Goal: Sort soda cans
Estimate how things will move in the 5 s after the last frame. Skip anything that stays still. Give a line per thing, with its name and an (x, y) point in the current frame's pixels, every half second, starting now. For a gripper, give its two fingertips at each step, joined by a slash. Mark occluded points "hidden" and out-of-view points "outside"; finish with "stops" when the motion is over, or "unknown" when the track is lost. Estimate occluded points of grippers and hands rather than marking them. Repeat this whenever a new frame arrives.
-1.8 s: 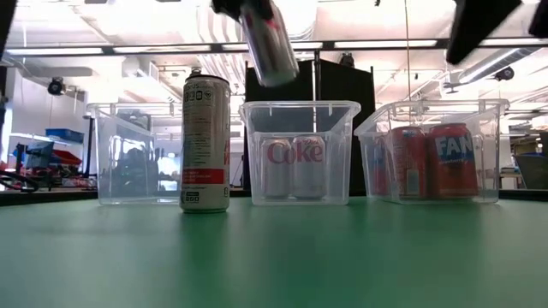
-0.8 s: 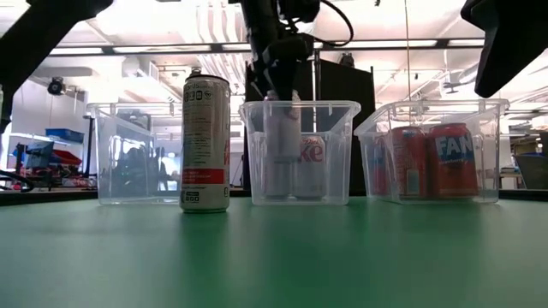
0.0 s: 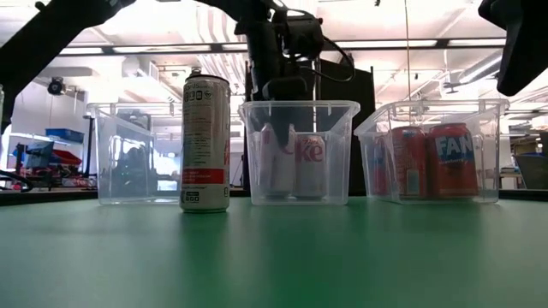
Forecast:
left gripper: (283, 147)/(277, 145) (283, 146)/(277, 147) (260, 103)/(254, 100) (237, 59)/(231, 54) (223, 33)/(218, 26) outside outside outside outside outside outside
right gripper: (503, 95)/(546, 68) (502, 94)/(546, 68) (495, 91)/(546, 65) (488, 88)/(546, 62) (474, 87)/(539, 61) (449, 89)/(518, 63) (429, 90)/(501, 65) (424, 87)/(499, 63) (420, 84)/(498, 56) (420, 83)/(496, 52) (419, 82)/(495, 49)

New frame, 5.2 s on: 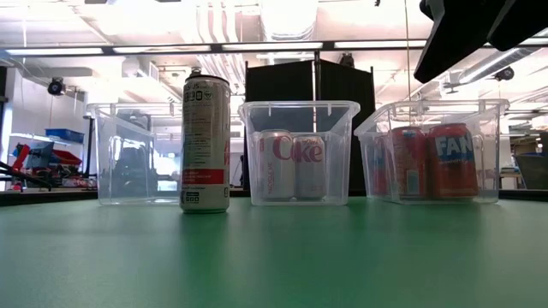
silver Diet Coke can: hidden hidden (307, 7) (301, 23) (301, 76) (289, 107) (273, 130) (266, 146) stops
left gripper: outside outside outside (283, 0)/(265, 21) (287, 58)/(272, 70) (271, 94)/(269, 99) (250, 120)/(262, 121) (241, 133)/(260, 133) (250, 77)/(259, 76) (255, 43)/(259, 41) outside
right gripper: (419, 81)/(494, 48) (409, 53)/(454, 21) (454, 31)/(504, 4) (478, 34)/(514, 10) (479, 35)/(507, 16) (478, 39)/(499, 25) (477, 45)/(492, 35) (473, 46)/(485, 39) (418, 46)/(432, 38) (355, 45)/(370, 43) (279, 41)/(292, 58)

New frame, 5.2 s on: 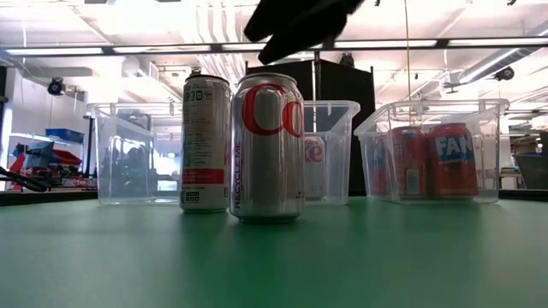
silver Diet Coke can: (267, 148) (267, 148) (267, 148) (265, 148) (295, 101) (318, 75) (315, 132) (312, 160) stops
left gripper: outside (162, 46)/(157, 38) (146, 92)/(141, 77) (130, 90)/(128, 79) (132, 99)/(128, 83) (132, 107)/(126, 88) (127, 109)/(122, 92) (126, 110)/(122, 92) (115, 67)/(106, 51) (27, 54)/(17, 43) (0, 107)/(12, 82)
right gripper: (248, 39)/(261, 63) (238, 54)/(245, 78) (257, 86)/(247, 100) (264, 108)/(246, 111) (289, 72)/(289, 71) (308, 54)/(322, 51) (303, 110)/(314, 109) (298, 129)/(317, 129) (289, 65)/(311, 77) (300, 0)/(309, 6) outside

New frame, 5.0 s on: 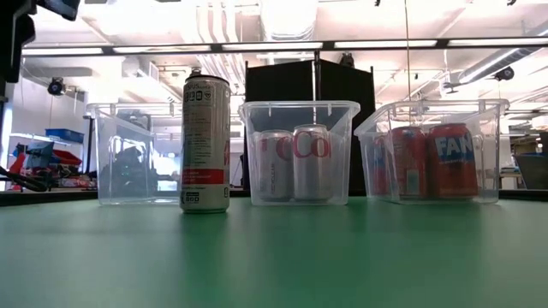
slim white Celsius can: hidden hidden hidden hidden (68, 38) (150, 27) (165, 94) (170, 124) (170, 142) (167, 154) (164, 160)
left gripper: (0, 107)/(12, 82) outside outside outside outside (135, 5)/(127, 10) (160, 74)/(154, 74) (168, 106)/(165, 104) (168, 125)/(167, 123) (164, 137)/(167, 135) (164, 139)/(168, 137)
right gripper: outside outside outside outside outside (342, 0)/(340, 3) (351, 0)/(348, 32) (344, 2)/(341, 46) stops

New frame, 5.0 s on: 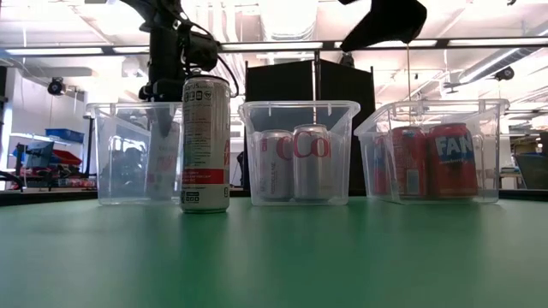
slim white Celsius can: (205, 144) (205, 144) (205, 144) (205, 144) (205, 144) (205, 144) (205, 144) (230, 39) (216, 50) (192, 93) (191, 128)
left gripper: (164, 139)/(168, 137) (164, 134)/(169, 135) (180, 77)/(179, 75) (199, 31)/(194, 25) (210, 76)/(209, 69) (203, 96)/(211, 91) (201, 113)/(211, 110) outside outside (193, 78)/(189, 76) (191, 112)/(188, 111)
right gripper: (341, 2)/(342, 50) (335, 0)/(332, 39) (334, 9)/(332, 48) (334, 17)/(334, 58) (332, 13)/(332, 54) (335, 18)/(333, 58) (337, 25)/(335, 62) (328, 5)/(324, 47) (328, 2)/(323, 48) (332, 5)/(326, 53) (335, 10)/(329, 57)

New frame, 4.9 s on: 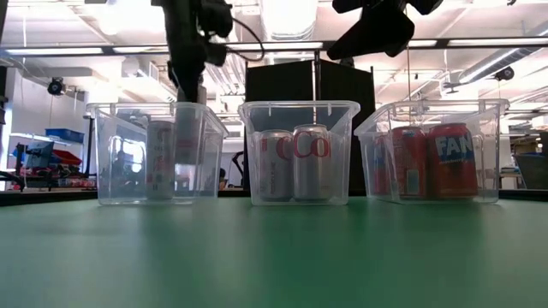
slim white Celsius can: (190, 125) (194, 142) (191, 154) (189, 159) stops
left gripper: (191, 109)/(188, 107) (193, 127)/(192, 125) (191, 138)/(191, 136) (193, 143)/(189, 141) (194, 111)/(188, 111) outside outside outside outside outside outside
right gripper: (335, 10)/(329, 57) (335, 10)/(329, 57) (335, 10)/(329, 57) (335, 10)/(329, 57) (335, 12)/(330, 58) outside outside outside (402, 0)/(397, 7) stops

